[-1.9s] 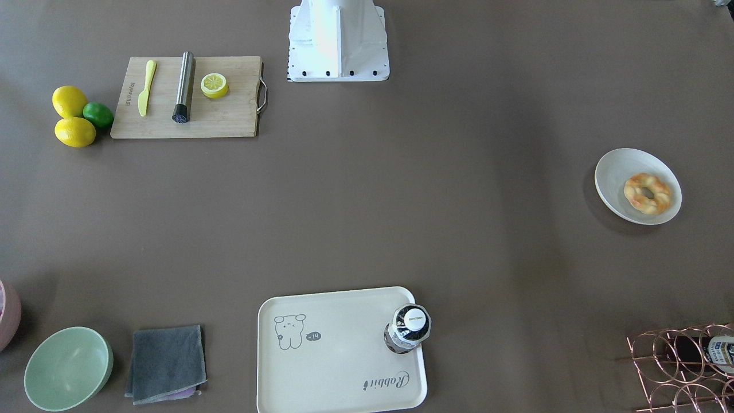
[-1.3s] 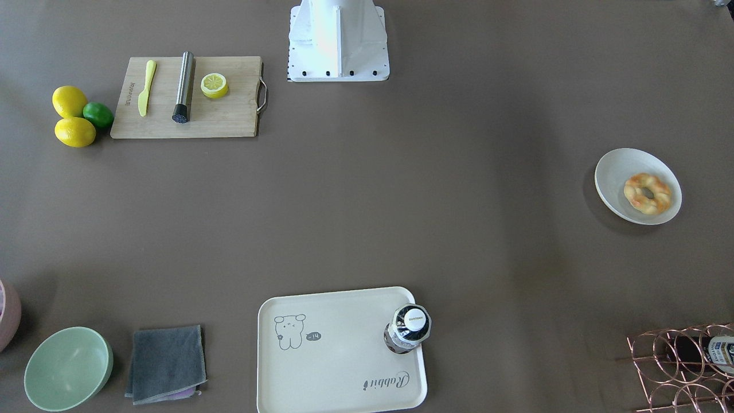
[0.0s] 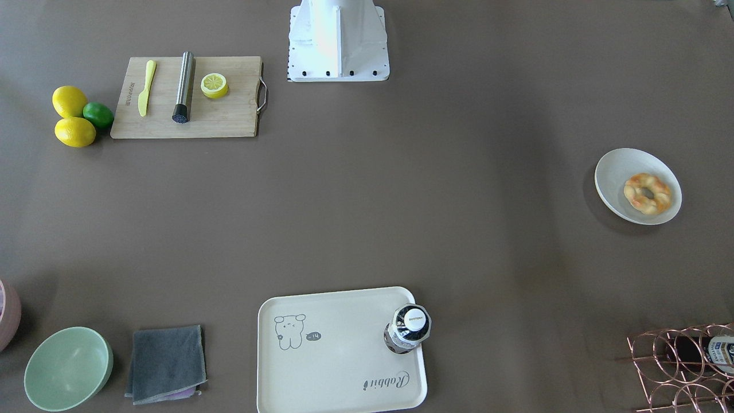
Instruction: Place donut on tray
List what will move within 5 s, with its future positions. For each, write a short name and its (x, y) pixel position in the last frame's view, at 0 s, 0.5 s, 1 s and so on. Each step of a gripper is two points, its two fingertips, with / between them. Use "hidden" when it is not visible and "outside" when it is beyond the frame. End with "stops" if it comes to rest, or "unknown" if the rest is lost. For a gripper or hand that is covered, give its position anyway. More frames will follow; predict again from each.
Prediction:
white plate: (638, 186) (638, 186) (638, 186) (638, 186) (638, 186) (638, 185) (637, 183) (625, 178) (612, 173) (595, 169) (567, 166)
golden braided donut: (648, 194) (648, 194) (648, 194) (648, 194) (648, 194) (648, 193) (645, 191) (626, 183) (607, 175) (586, 170) (558, 168)
robot's left gripper: outside outside outside/(730, 184) (725, 171)/(689, 165) (706, 174)/(672, 167) (694, 176)/(666, 170) (685, 177)/(666, 173) (672, 180)/(666, 178) (653, 179)/(651, 179) (637, 174)/(636, 173) (615, 168)/(613, 168)

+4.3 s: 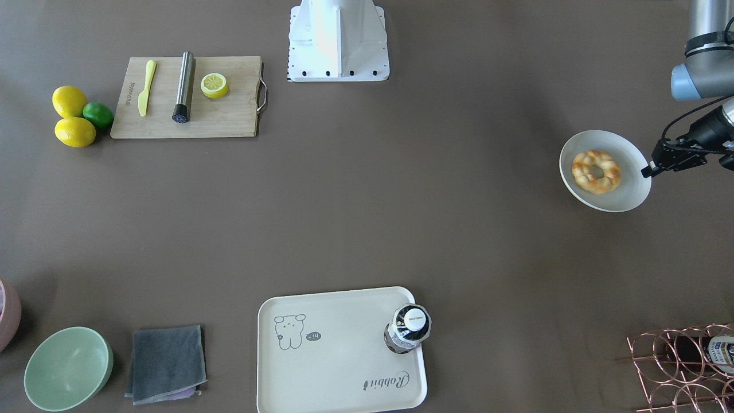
white plate: (606, 171) (582, 168) (538, 166) (484, 166) (429, 163) (375, 153) (320, 142) (307, 144) (300, 147) (294, 149) (292, 150)
golden braided donut: (596, 171) (573, 168) (530, 168) (476, 169) (423, 167) (370, 159) (318, 150) (305, 151) (298, 154) (292, 156) (290, 157)
robot's left gripper: (644, 176)/(643, 175) (626, 170)/(625, 170) (598, 170)/(597, 170) (540, 171)/(539, 170) (473, 155)/(471, 155) (398, 134)/(396, 134) (368, 130)/(367, 130) (357, 129)/(355, 129) (350, 128)/(348, 128) (348, 140)/(347, 140) (346, 140)/(345, 140)
robot's right gripper: outside outside outside (49, 181)/(0, 191) (125, 179)/(83, 192) (186, 175)/(144, 189) (227, 158)/(185, 171) (252, 141)/(212, 156) (259, 140)/(223, 152) (250, 145)/(222, 154) (247, 148)/(221, 155)

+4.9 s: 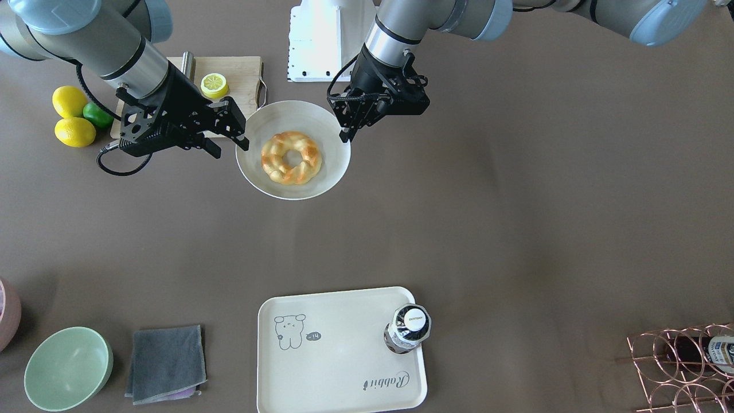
white plate: (292, 150) (291, 150) (289, 150) (288, 149) (287, 149) (287, 149) (272, 171) (271, 223) (283, 287) (300, 324) (318, 352)
golden braided donut: (290, 157) (289, 157) (287, 157) (286, 157) (286, 157) (286, 157) (271, 179) (269, 230) (280, 293) (296, 330) (313, 358)
robot's left gripper: (346, 140)/(345, 140) (345, 140)/(343, 140) (343, 140)/(342, 140) (342, 140)/(340, 140) (342, 140)/(340, 140) (356, 136)/(326, 135) (370, 139)/(330, 137) (396, 150)/(355, 150) (405, 156)/(364, 156) (419, 163)/(378, 163) (427, 169)/(386, 169)
robot's right gripper: (247, 147)/(221, 155) (242, 151)/(227, 155) (238, 153)/(235, 154) (240, 154)/(236, 155) (238, 152)/(236, 153) (238, 153)/(237, 153) (223, 172)/(221, 173) (211, 211)/(209, 211) (233, 275)/(232, 275) (254, 323)/(252, 322) (273, 340)/(271, 339)

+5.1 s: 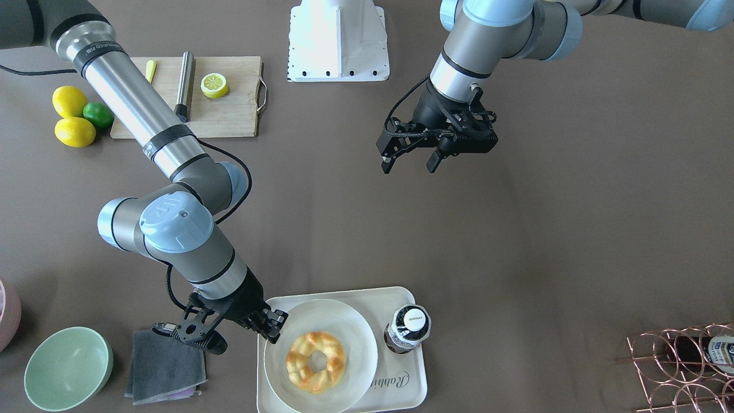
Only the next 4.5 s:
robot's left gripper: (428, 170)/(387, 170) (430, 173)/(389, 174) (432, 174)/(391, 175) (450, 176)/(408, 177) (536, 177)/(492, 181) (703, 179)/(648, 182) outside outside outside outside
robot's right gripper: (275, 340)/(273, 339) (284, 340)/(277, 338) (291, 344)/(256, 337) (227, 328)/(181, 324) (104, 265)/(51, 262) outside outside outside outside outside

